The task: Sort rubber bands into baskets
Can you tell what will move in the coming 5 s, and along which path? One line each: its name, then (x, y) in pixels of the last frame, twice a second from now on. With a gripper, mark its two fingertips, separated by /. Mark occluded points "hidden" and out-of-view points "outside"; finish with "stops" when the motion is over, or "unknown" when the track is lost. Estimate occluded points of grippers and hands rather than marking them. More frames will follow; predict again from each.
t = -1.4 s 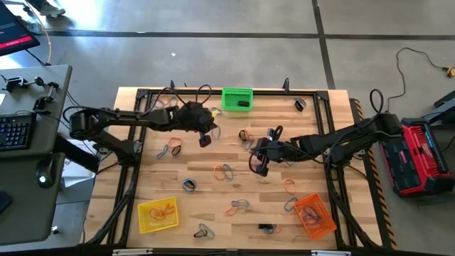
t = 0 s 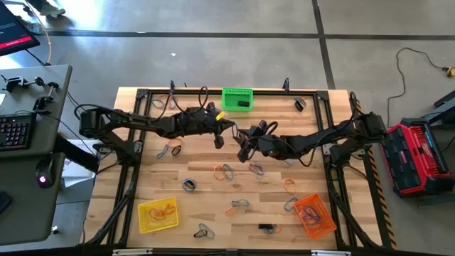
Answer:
gray rubber band: (235, 130) (238, 132) (242, 134) (245, 136) hidden hidden hidden hidden hidden hidden hidden
robot's left gripper: (235, 123)/(235, 123) (236, 125)/(236, 125) (235, 126)/(236, 130) (230, 132)/(231, 140) stops
robot's right gripper: (234, 137)/(238, 131) (235, 133)/(236, 133) (239, 135)/(239, 135) (248, 148)/(248, 148) (278, 173)/(278, 173) (298, 202)/(298, 202) (305, 210)/(305, 210) (306, 211)/(306, 211) (310, 214)/(310, 214) (307, 219)/(307, 219) (310, 219)/(310, 219)

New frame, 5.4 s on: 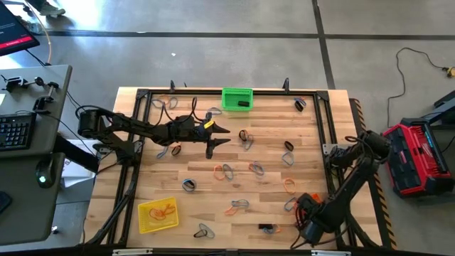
robot's left gripper: (230, 132)/(231, 140) (230, 132)/(231, 140) (230, 130)/(231, 138) (229, 126)/(230, 132) (222, 125)/(222, 125) (220, 127)/(220, 127) stops
robot's right gripper: (312, 216)/(312, 216) (308, 214)/(312, 210) (306, 218)/(311, 214) (306, 184)/(307, 182) (280, 156)/(280, 156) (280, 120)/(280, 120) (294, 113)/(296, 112) (296, 111)/(303, 110) (298, 108)/(304, 108) (299, 110)/(299, 110) (293, 112)/(293, 112)

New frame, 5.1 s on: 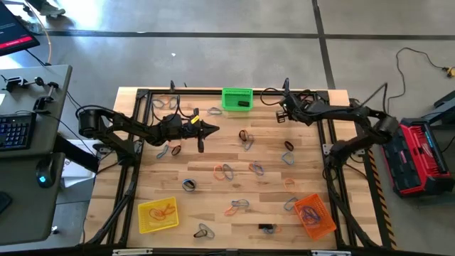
black rubber band: hidden hidden hidden hidden (246, 97) hidden hidden hidden hidden hidden (235, 100)
robot's left gripper: (220, 128)/(220, 128) (220, 128)/(220, 128) (220, 128)/(220, 128) (220, 128)/(220, 128) (220, 128)/(220, 128) (219, 127)/(219, 127) (219, 128)/(219, 128) (219, 128)/(219, 128) (219, 129)/(219, 129) (219, 125)/(219, 125) (210, 118)/(210, 118)
robot's right gripper: (291, 112)/(291, 112) (285, 110)/(285, 110) (277, 115)/(277, 115) (260, 104)/(260, 104) (243, 100)/(243, 100) (233, 99)/(233, 99) (236, 101)/(236, 101) (237, 103)/(237, 103) (234, 101)/(237, 98) (227, 89)/(227, 88) (231, 84)/(231, 84)

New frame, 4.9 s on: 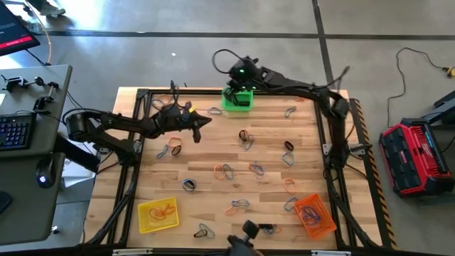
robot's left gripper: (212, 119)/(212, 119) (208, 111)/(208, 111) (209, 108)/(211, 113) (206, 106)/(210, 111) (208, 107)/(210, 111) (208, 109)/(208, 109) (208, 106)/(211, 110) (207, 109)/(209, 112) (209, 105)/(209, 106) (209, 108)/(210, 110) (206, 106)/(208, 110)
robot's right gripper: (228, 84)/(228, 84) (245, 97)/(245, 97) (247, 104)/(247, 104) (246, 106)/(246, 106) (246, 106)/(246, 106) (246, 105)/(246, 105) (246, 106)/(246, 106) (246, 105)/(246, 105) (245, 106)/(245, 106) (242, 112)/(243, 112) (242, 113)/(243, 111)

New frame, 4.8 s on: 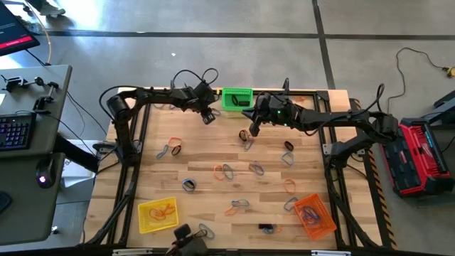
gray rubber band: (215, 112) (215, 112) (215, 113) (222, 115) (225, 121) (227, 125) (229, 125) (230, 126) (233, 129) (240, 134) (262, 146)
robot's left gripper: (207, 106)/(209, 110) (208, 110)/(208, 110) (212, 109)/(212, 109) (218, 112)/(218, 112) (222, 118)/(222, 118) (224, 122)/(224, 122) (225, 122)/(225, 122) (229, 121)/(229, 125) (228, 119)/(230, 127) (222, 115)/(224, 123) (217, 116)/(219, 124)
robot's right gripper: (242, 113)/(243, 111) (242, 113)/(243, 111) (241, 119)/(242, 118) (239, 132)/(243, 121) (231, 134)/(235, 123) (230, 130)/(234, 120) (231, 126)/(232, 124) (232, 125)/(232, 125) (233, 127)/(233, 127) (241, 134)/(241, 134) (267, 158)/(267, 158)

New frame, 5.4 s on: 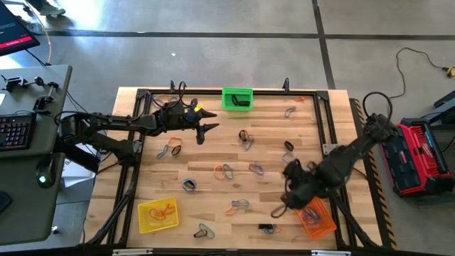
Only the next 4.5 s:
robot's left gripper: (217, 116)/(219, 124) (218, 116)/(219, 125) (218, 117)/(219, 125) (218, 117)/(219, 125) (218, 117)/(219, 125) (217, 117)/(219, 125) (216, 124)/(217, 132) (216, 125)/(217, 134) (214, 128)/(214, 134) (214, 128)/(214, 133)
robot's right gripper: (293, 188)/(293, 188) (315, 210)/(315, 210) (314, 213)/(314, 213) (311, 217)/(311, 217) (313, 218)/(315, 217) (308, 216)/(314, 212) (297, 203)/(303, 198) (270, 165)/(274, 159) (257, 144)/(260, 138) (257, 139)/(259, 133)

